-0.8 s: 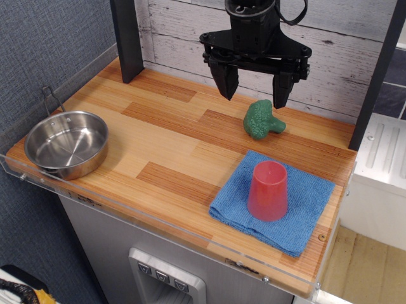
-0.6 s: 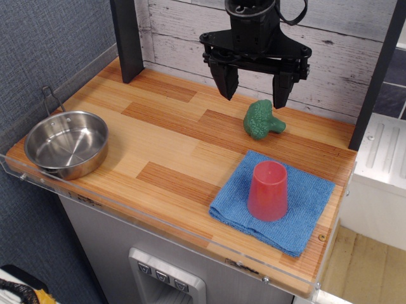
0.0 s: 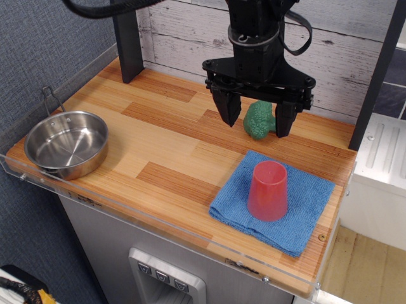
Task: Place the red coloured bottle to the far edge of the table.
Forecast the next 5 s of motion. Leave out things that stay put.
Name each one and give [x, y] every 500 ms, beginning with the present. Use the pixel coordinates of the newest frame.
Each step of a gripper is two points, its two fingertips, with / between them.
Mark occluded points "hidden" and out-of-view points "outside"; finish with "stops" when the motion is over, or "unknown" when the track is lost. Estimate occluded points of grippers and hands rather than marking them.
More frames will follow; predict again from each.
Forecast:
red plastic cup: [268, 191] [268, 191] [268, 191] [268, 191] [268, 187] [270, 174] [228, 144] [153, 144] [124, 159] [111, 175] [111, 178]
black robot gripper: [230, 126]/[281, 137] [237, 145]/[288, 160] [242, 163]/[292, 180] [244, 178]/[290, 194] [246, 180]/[286, 194] [248, 167]/[289, 179] [206, 136]/[246, 148] [131, 139]/[169, 148] [103, 155]/[139, 161] [90, 172]/[125, 176] [84, 176]/[125, 181]

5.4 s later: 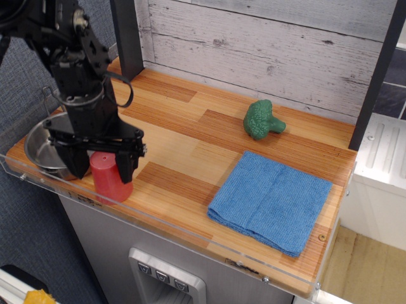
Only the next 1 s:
black robot gripper: [81, 178]/[126, 183] [104, 140]/[151, 146] [132, 86]/[178, 93]

